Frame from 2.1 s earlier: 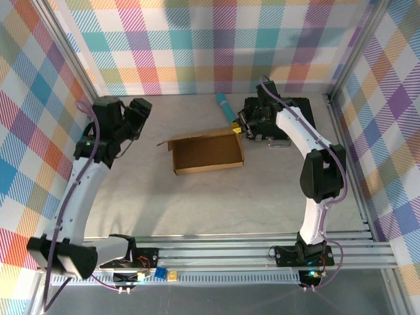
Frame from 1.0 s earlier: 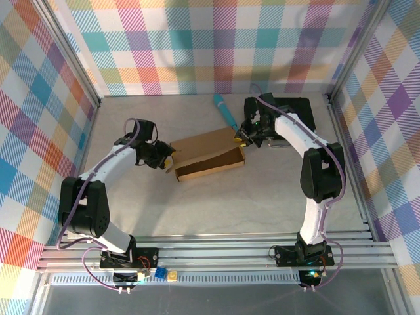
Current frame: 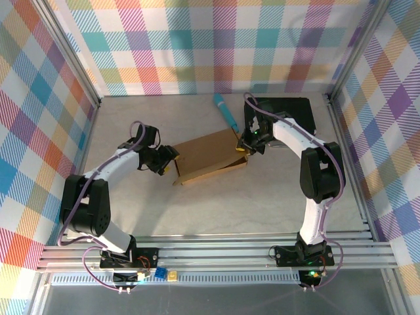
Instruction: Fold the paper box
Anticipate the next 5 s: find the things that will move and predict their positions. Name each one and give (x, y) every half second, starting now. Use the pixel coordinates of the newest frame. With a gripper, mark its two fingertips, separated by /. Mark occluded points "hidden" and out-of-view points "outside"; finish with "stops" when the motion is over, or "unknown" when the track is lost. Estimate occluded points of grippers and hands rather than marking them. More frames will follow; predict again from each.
brown cardboard box: (210, 156) (212, 159) (212, 161) (208, 159) (203, 160) (201, 162) (199, 161) (199, 158) (199, 155) (201, 153) (204, 153)
robot's left gripper: (170, 168)/(177, 158) (176, 169)/(182, 163) (177, 166)/(181, 164) (174, 164)/(175, 163) (168, 166)/(169, 165) (166, 166)/(167, 166) (165, 166)/(165, 166) (163, 167)/(165, 164) (145, 146)/(152, 134) (156, 163)/(162, 143) (174, 164)/(176, 146)
robot's right gripper: (238, 151)/(240, 152) (239, 159)/(247, 162) (246, 150)/(258, 155) (240, 151)/(251, 158) (235, 147)/(246, 155) (225, 148)/(235, 156) (223, 154)/(232, 162) (218, 154)/(224, 160) (222, 146)/(227, 154) (230, 143)/(233, 152) (230, 147)/(234, 157)

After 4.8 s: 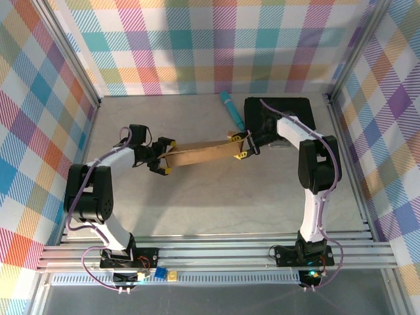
brown cardboard box: (203, 153) (207, 154) (207, 155) (200, 158) (195, 160) (194, 159) (193, 159) (192, 157) stops
robot's left gripper: (171, 167)/(175, 147) (178, 161)/(178, 147) (177, 165)/(177, 153) (165, 171)/(166, 159) (161, 172)/(161, 160) (161, 171)/(161, 160) (161, 171)/(161, 160) (161, 170)/(161, 159) (160, 170)/(160, 159) stops
robot's right gripper: (230, 145)/(234, 155) (230, 146)/(236, 159) (231, 144)/(241, 162) (247, 131)/(259, 143) (243, 142)/(257, 139) (231, 157)/(244, 160) (227, 154)/(236, 158) (228, 152)/(231, 153) (227, 149)/(232, 151) (233, 135)/(241, 135) (234, 137)/(244, 132)

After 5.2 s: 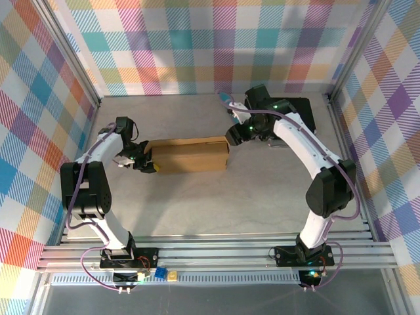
robot's right gripper: (229, 140)/(238, 134) (230, 140)/(235, 137) (231, 139)/(232, 139) (228, 143)/(235, 141) (233, 140)/(234, 140) (232, 141)/(232, 141) (229, 142)/(229, 142) (228, 143)/(228, 143) stops

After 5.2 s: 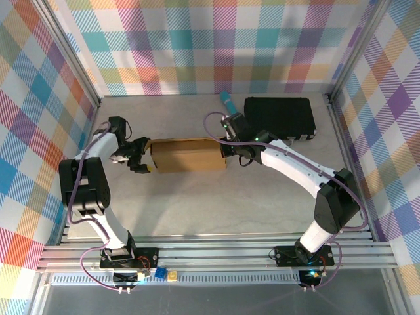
robot's left gripper: (151, 168)/(152, 150) (121, 155)/(127, 145) (135, 149)/(144, 146) (142, 145)/(150, 144) (140, 147)/(148, 147) (144, 145)/(147, 145) (146, 144)/(146, 144) (148, 142)/(148, 142) (150, 141)/(150, 141) (149, 144)/(149, 144) (148, 148)/(148, 148)

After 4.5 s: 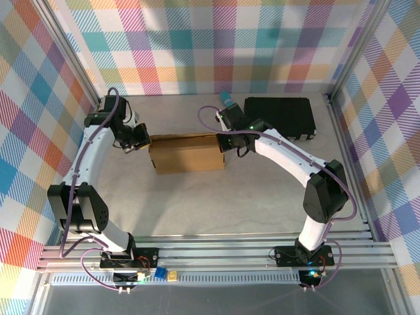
robot's left gripper: (149, 144)/(149, 144) (148, 148)/(148, 148) (148, 149)/(148, 149) (147, 148)/(147, 148) (147, 149)/(147, 149) (147, 149)/(147, 149) (147, 149)/(147, 149) (147, 149)/(147, 149) (148, 152)/(148, 152) (148, 152)/(148, 152) (143, 157)/(151, 155)
robot's right gripper: (224, 141)/(224, 141) (223, 141)/(223, 141) (222, 142)/(224, 141) (220, 149)/(230, 148) (219, 135)/(232, 139) (222, 134)/(230, 148) (220, 137)/(226, 153) (221, 139)/(223, 149) stops

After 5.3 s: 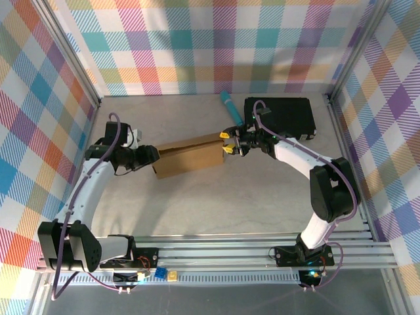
brown cardboard box: (187, 156) (187, 156) (187, 156) (186, 154) (186, 154) (192, 161) (194, 163) stops
robot's left gripper: (148, 162)/(158, 157) (151, 164)/(161, 152) (148, 160)/(153, 147) (150, 157)/(151, 155) (150, 156)/(150, 155) (154, 169)/(155, 166) (160, 197)/(164, 189) (108, 169)/(125, 148) (113, 184)/(136, 176) (125, 161)/(147, 155) (128, 160)/(150, 156)
robot's right gripper: (221, 137)/(223, 146) (221, 139)/(223, 146) (221, 139)/(223, 146) (221, 140)/(223, 145) (222, 141)/(223, 144) (227, 151)/(230, 156) (237, 175)/(246, 184) (280, 141)/(303, 152) (273, 173)/(297, 172) (269, 151)/(291, 150) (269, 155)/(290, 152)

